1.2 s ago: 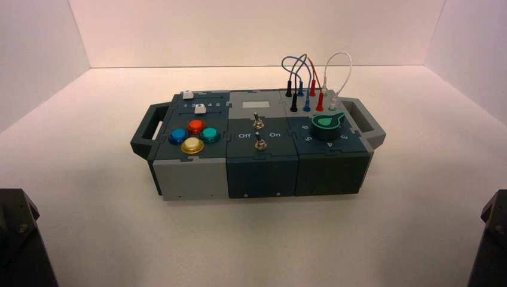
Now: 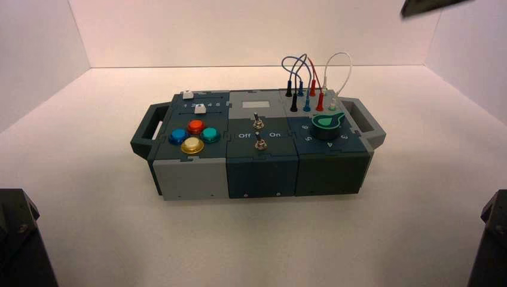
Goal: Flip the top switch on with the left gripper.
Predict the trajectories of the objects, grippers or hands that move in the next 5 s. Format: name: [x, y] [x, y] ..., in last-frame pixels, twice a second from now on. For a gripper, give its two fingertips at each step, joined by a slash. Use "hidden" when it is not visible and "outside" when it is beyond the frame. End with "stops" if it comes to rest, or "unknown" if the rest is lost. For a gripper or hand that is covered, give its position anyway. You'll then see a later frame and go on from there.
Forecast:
left gripper: outside outside outside [176, 53]/[182, 50] [186, 59]/[192, 57] [191, 74]/[196, 72] [200, 91]/[205, 90] [213, 101]/[218, 100] [227, 106]/[232, 105] [241, 110]/[246, 110] [237, 118]/[242, 118]
right gripper: [401, 15]/[404, 18] [389, 42]/[393, 44] [378, 68]/[382, 71] [368, 93]/[373, 95] [362, 114]/[366, 115] [358, 126]/[362, 127] stops

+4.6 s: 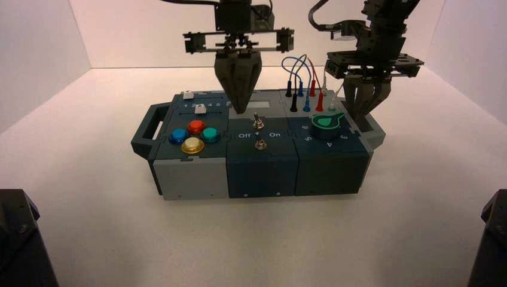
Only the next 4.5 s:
left gripper: [238, 113]/[242, 113] [237, 119]/[242, 119] [238, 122]/[243, 122] [244, 121]/[249, 121] [246, 121]/[250, 121] [247, 117]/[252, 117] [247, 119]/[252, 119] [248, 118]/[253, 118] [257, 121]/[261, 121] [261, 101]/[267, 101]

